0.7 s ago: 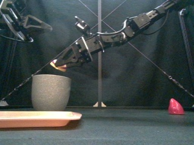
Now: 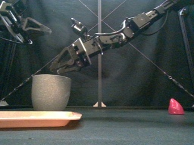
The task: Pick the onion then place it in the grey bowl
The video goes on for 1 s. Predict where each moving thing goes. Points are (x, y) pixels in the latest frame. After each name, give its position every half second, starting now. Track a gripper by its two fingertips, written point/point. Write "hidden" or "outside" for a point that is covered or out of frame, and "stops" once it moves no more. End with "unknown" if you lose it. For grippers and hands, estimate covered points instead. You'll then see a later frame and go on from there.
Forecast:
right gripper: (50, 69)/(58, 72) (82, 40)/(84, 48) (106, 30)/(104, 40)

